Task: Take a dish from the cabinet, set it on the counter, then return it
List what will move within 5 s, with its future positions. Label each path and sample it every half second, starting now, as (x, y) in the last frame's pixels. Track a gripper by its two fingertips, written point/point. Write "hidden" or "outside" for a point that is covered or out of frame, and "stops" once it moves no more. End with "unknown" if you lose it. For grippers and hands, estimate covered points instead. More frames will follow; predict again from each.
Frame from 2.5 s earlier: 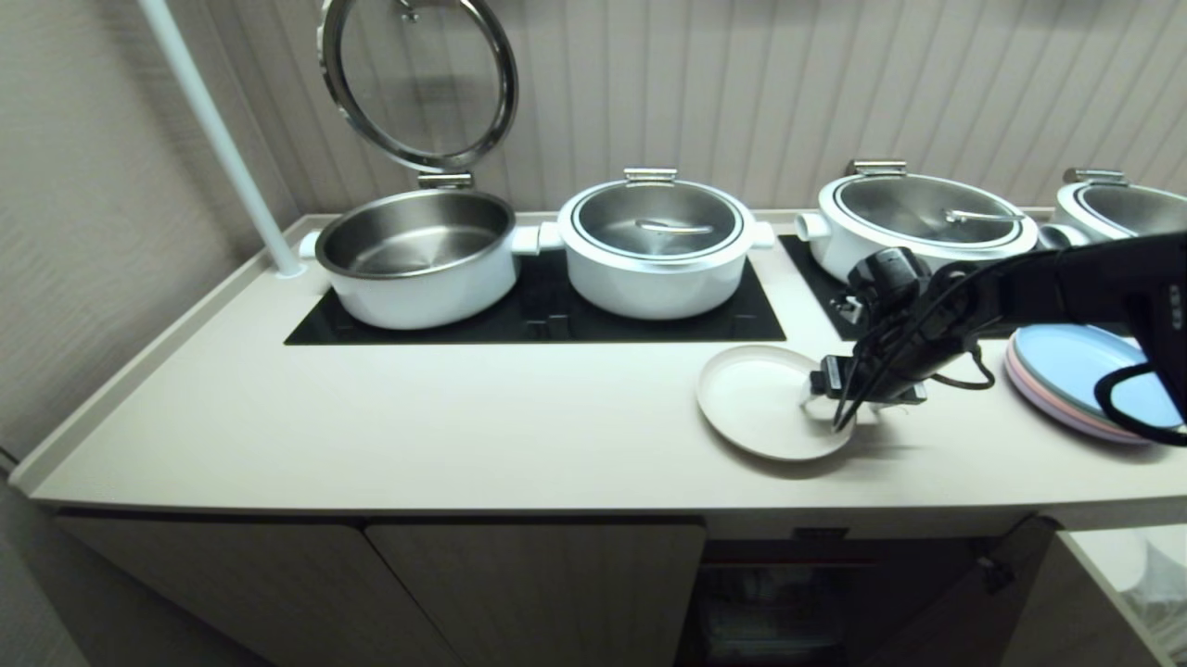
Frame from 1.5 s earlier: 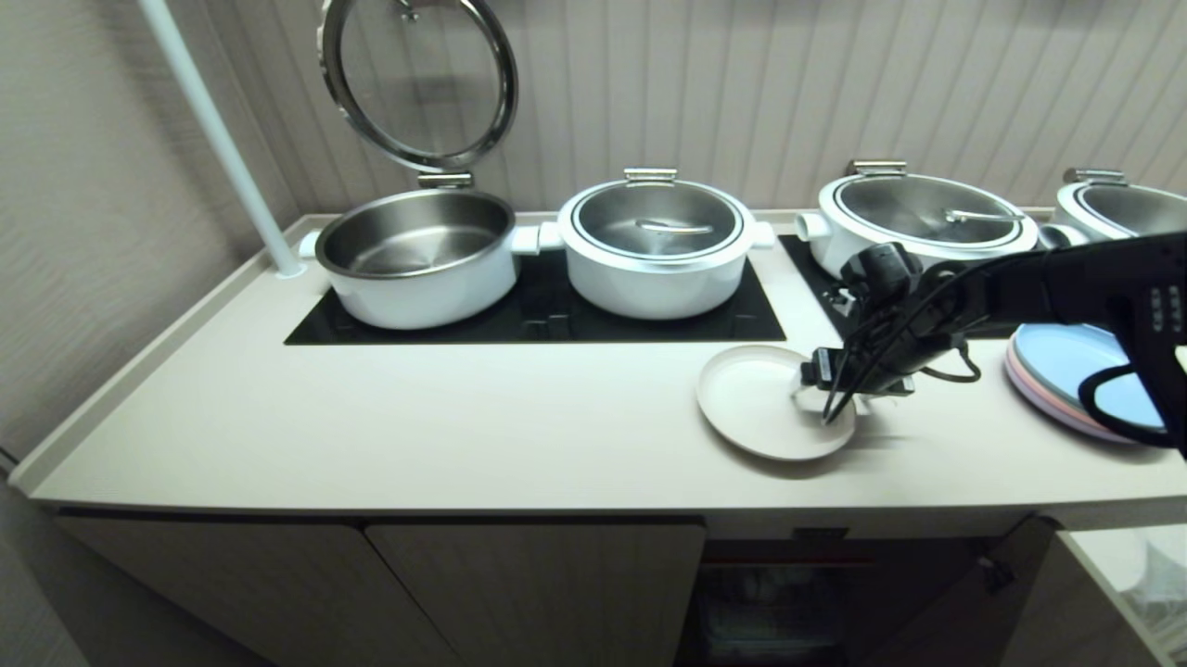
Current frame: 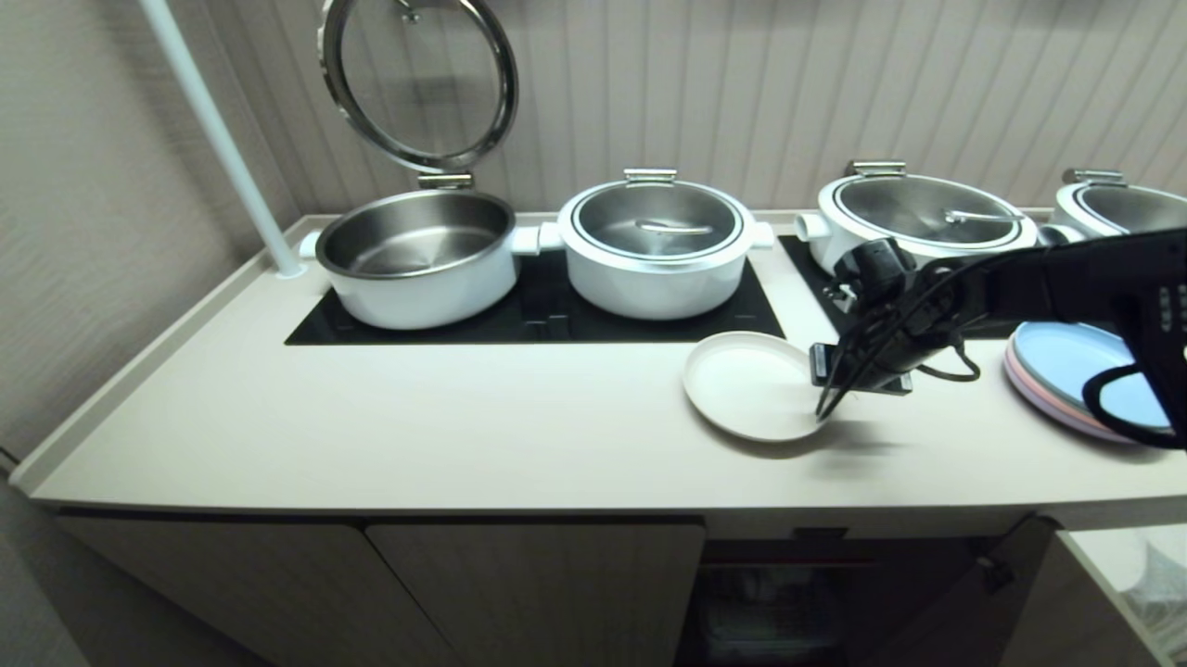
cream plate: (760, 387) (760, 395) (760, 403) (772, 403) (784, 402) (825, 448) (859, 502) (885, 567) (912, 619) (926, 647) (926, 661)
robot's right gripper: (827, 394)/(832, 394) (828, 402)/(833, 403) (838, 408)/(843, 409) (854, 412)/(859, 414) (872, 414)/(877, 416) (917, 452)/(923, 455) (969, 522)/(976, 525) (996, 583)/(1003, 586) (1043, 664)/outside outside outside

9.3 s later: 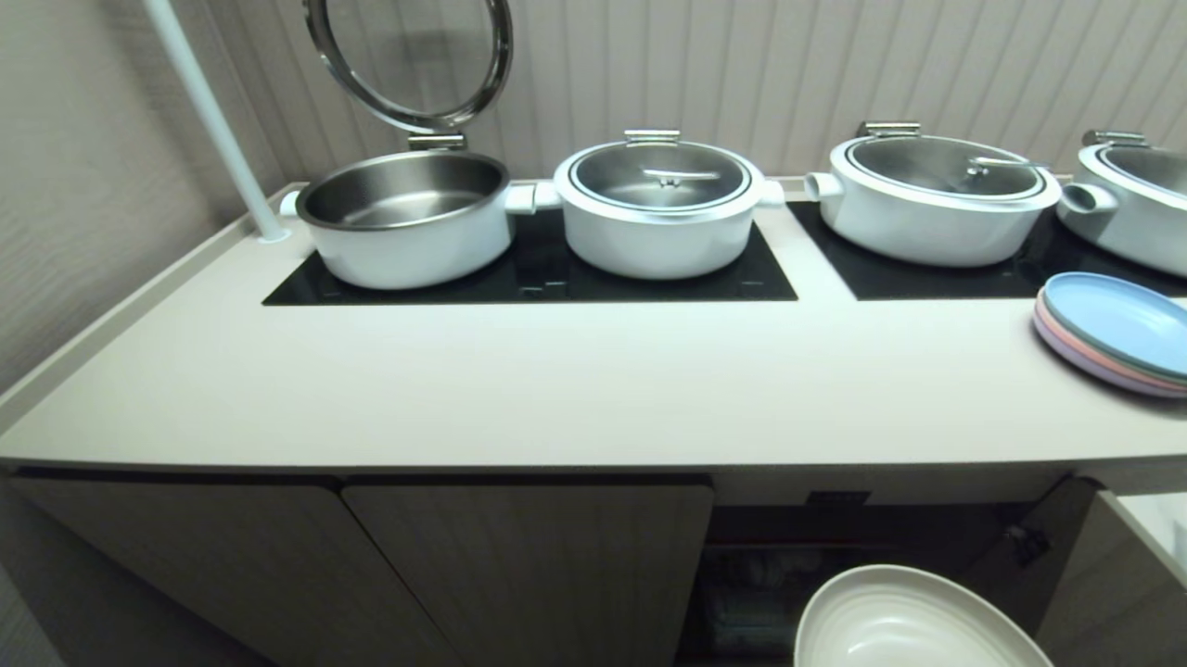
cream plate: (927, 665) (927, 665) (926, 665) (926, 665) (926, 665) (926, 665) (926, 665) (926, 665) (927, 657) (931, 648) (934, 594)
robot's right gripper: outside outside outside outside outside outside outside outside outside outside (1059, 660)/(1066, 665)

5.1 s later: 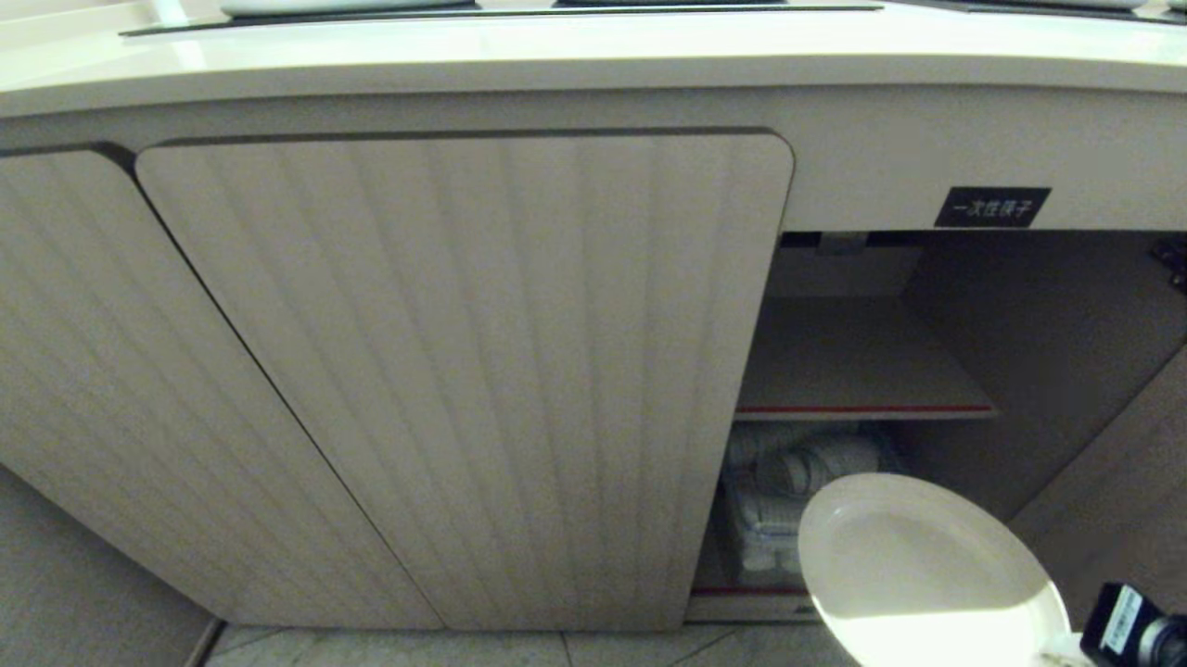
cream plate: (935, 585) (897, 534) (875, 485) (868, 439) (861, 406) (853, 394) (848, 376) (846, 369) stops
robot's right gripper: (1054, 651)/(1061, 656) (1003, 594)/(1009, 599) (952, 522)/(957, 527) (946, 484)/(950, 489) (933, 458)/(937, 462) (922, 446)/(925, 450) (909, 429)/(912, 433) (904, 420)/(907, 424) stops

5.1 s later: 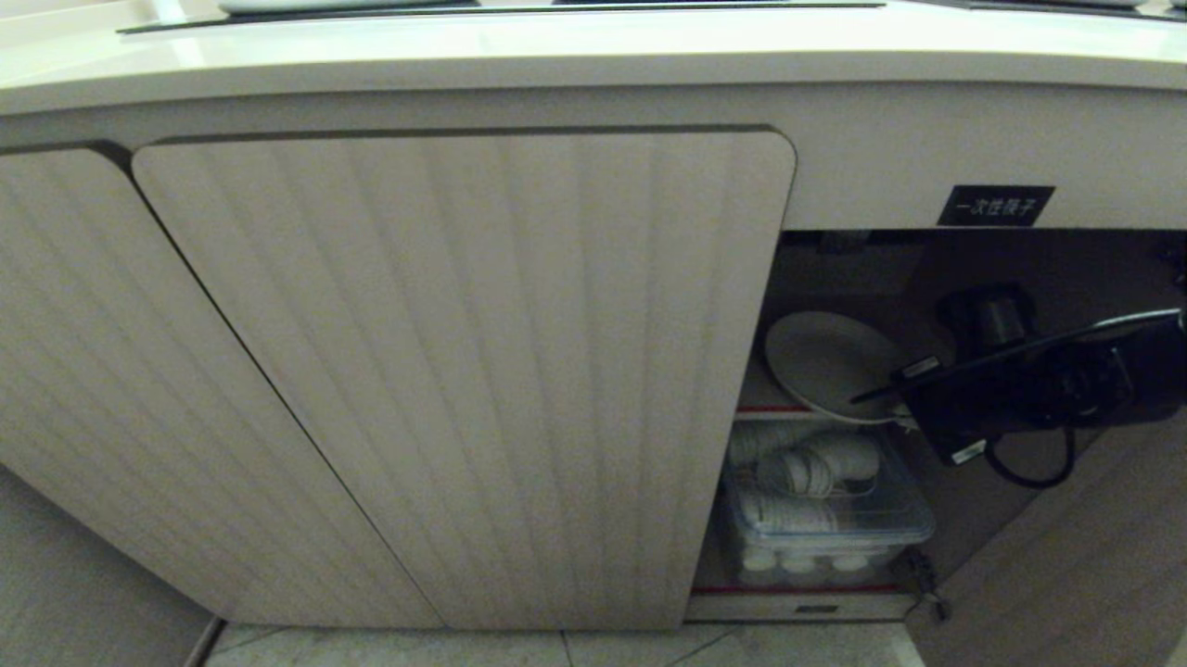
cream plate: (840, 367) (831, 358) (828, 353) stops
robot's right gripper: (896, 416)/(899, 421) (884, 406)/(887, 410) (879, 399)/(882, 403) (881, 397)/(884, 401) (885, 390)/(888, 394) (886, 388)/(888, 392) (885, 388)/(888, 392) (878, 370)/(903, 404) (874, 364)/(915, 415) (876, 377)/(932, 432) (880, 384)/(945, 438)

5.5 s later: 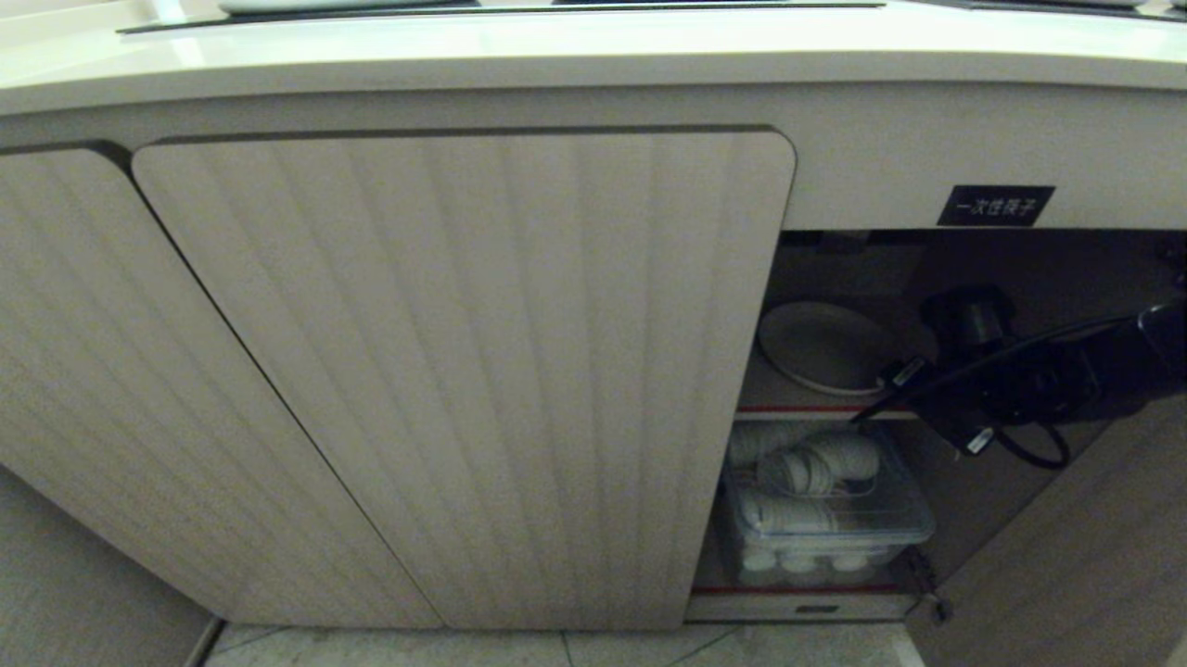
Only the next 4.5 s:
robot's right gripper: (880, 386)/(949, 440) (882, 389)/(957, 438) (880, 388)/(959, 431) (883, 385)/(964, 425) (880, 377)/(963, 408) (878, 375)/(965, 395) (878, 373)/(966, 386) (891, 377)/(948, 385) (914, 375)/(917, 375) (908, 383)/(911, 383)

